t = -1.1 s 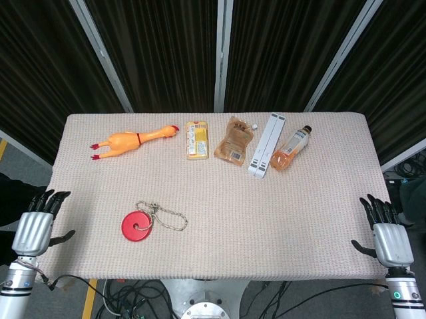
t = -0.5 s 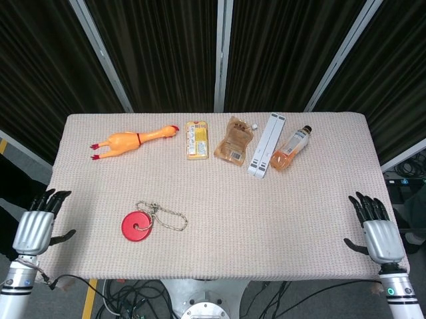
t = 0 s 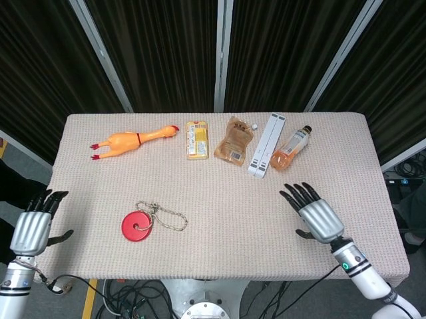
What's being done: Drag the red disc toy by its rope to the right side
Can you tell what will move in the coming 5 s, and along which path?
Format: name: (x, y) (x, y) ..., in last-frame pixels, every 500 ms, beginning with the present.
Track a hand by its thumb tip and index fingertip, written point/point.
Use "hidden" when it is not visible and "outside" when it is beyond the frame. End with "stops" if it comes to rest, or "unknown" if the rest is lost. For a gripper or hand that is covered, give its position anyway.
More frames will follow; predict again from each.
red disc toy with rope: (136, 226) (136, 226) (136, 226) (136, 226) (136, 226) (136, 226) (136, 226) (136, 226) (138, 226) (157, 223) (202, 216)
left robot hand: (73, 231)/(68, 192) (67, 232)/(61, 193) (62, 232)/(55, 193) (60, 232)/(52, 193) (59, 232)/(50, 193) (58, 232)/(50, 193) (58, 232)/(49, 193) (57, 232)/(49, 193) (58, 232)/(50, 193) (59, 232)/(52, 193) (63, 231)/(57, 193)
right robot hand: (296, 231)/(280, 192) (242, 232)/(212, 204) (215, 236)/(182, 215) (208, 240)/(176, 221) (207, 242)/(176, 224) (206, 238)/(178, 221) (205, 232)/(180, 216) (202, 226)/(184, 215) (201, 217)/(192, 210) (226, 209)/(221, 203) (286, 209)/(282, 207)

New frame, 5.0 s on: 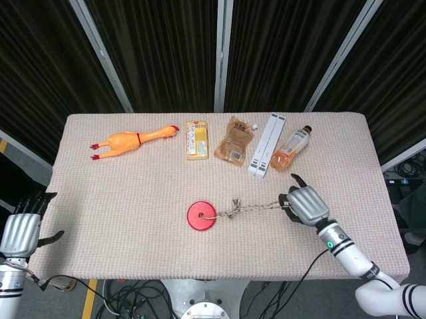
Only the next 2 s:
red disc toy with rope: (202, 216) (271, 215) (310, 215) stops
right robot hand: (286, 209)/(282, 207) (335, 213)/(331, 209) outside (318, 205)/(312, 191) (296, 225)/(288, 181)

